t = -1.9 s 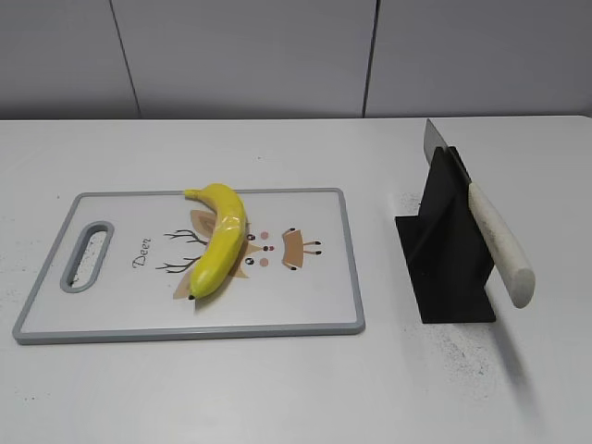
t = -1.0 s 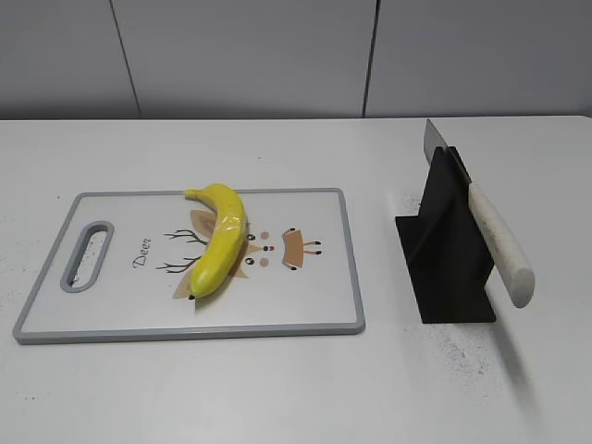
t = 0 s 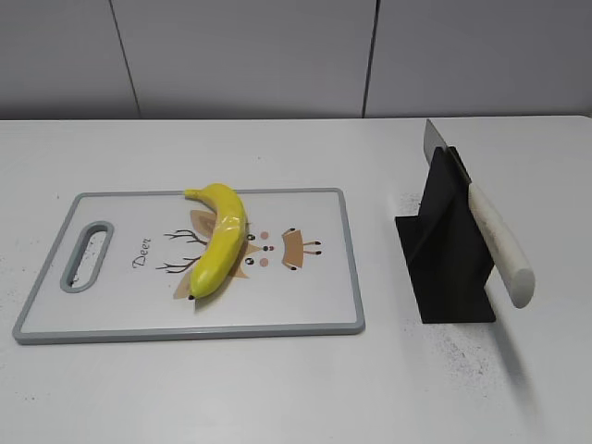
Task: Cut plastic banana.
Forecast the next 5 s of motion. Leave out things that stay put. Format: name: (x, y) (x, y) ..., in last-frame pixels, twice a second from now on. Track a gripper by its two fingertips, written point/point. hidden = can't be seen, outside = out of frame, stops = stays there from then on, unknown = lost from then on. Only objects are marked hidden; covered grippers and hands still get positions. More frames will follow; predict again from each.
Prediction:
white-handled knife: (474, 202) (474, 202) (474, 202) (474, 202) (474, 202) (475, 195) (487, 162) (472, 106) (436, 44) (387, 63) (333, 108)
robot's left gripper: outside outside outside outside outside outside outside outside outside outside (17, 71)/(39, 140)
robot's right gripper: outside outside outside (499, 241)/(555, 240) (463, 278)/(515, 279) (477, 269)/(496, 270) (490, 214)/(509, 216) (509, 115)/(529, 116) (482, 72)/(497, 65) (421, 111)/(428, 100) (394, 154)/(393, 141)

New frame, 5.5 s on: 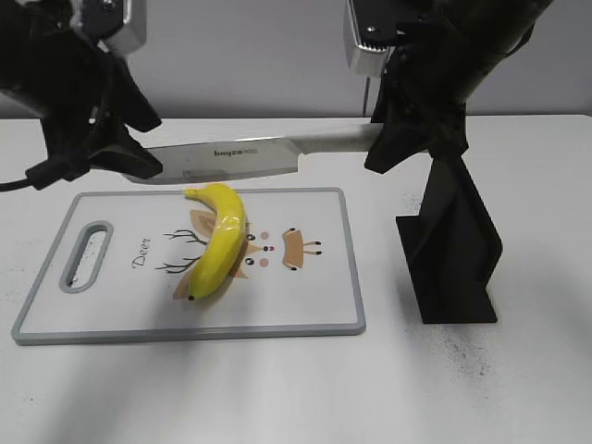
white-handled knife: (278, 154) (277, 170) (276, 186) (276, 202) (271, 161) (275, 126) (294, 108) (313, 89) (342, 72) (394, 60) (446, 48)
robot's left gripper: (153, 119)/(150, 175) (162, 140)/(162, 155) (172, 185)/(172, 185) (185, 234)/(185, 234) (169, 179)/(169, 179) (156, 159)/(156, 159) (168, 110)/(174, 165) (154, 81)/(168, 137) (56, 73)/(93, 112) outside outside
robot's right gripper: (361, 160)/(360, 147) (354, 144)/(354, 131) (349, 171)/(348, 159) (340, 219)/(340, 209) (340, 164)/(340, 153) (346, 152)/(345, 140) (350, 159)/(349, 147) (370, 134)/(371, 123) (395, 82)/(403, 74) (413, 65)/(428, 63) (454, 87)/(472, 87)

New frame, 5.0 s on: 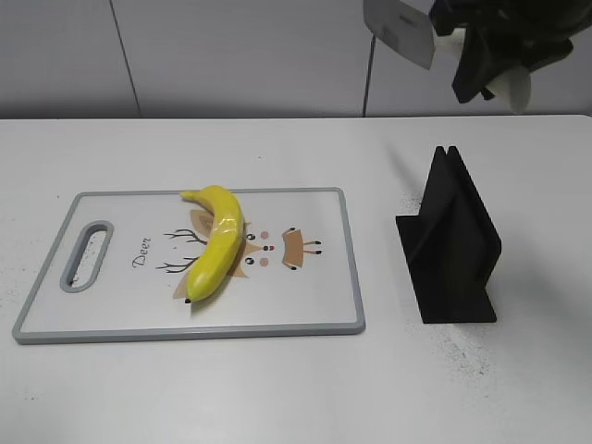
white-handled knife: (446, 48) (479, 126) (489, 155) (495, 139) (494, 156) (493, 174) (496, 167) (490, 174) (485, 181) (475, 193) (472, 196)
robot's right gripper: (454, 87)/(472, 87) (491, 184)/(509, 184) (496, 222)/(514, 222) (499, 182)/(518, 184) (498, 209)/(517, 210) (495, 247)/(513, 248) (493, 223)/(512, 226) (495, 231)/(514, 234) (484, 242)/(502, 244) (457, 231)/(523, 238) (517, 183)/outside

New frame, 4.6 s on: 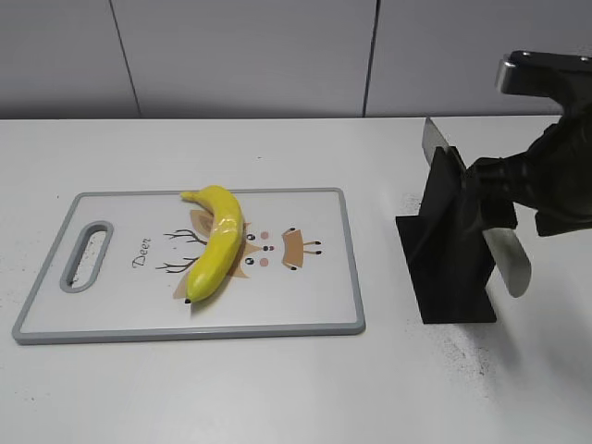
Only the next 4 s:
robot's right gripper: (458, 224)/(528, 231) (546, 201)/outside outside outside outside outside stops

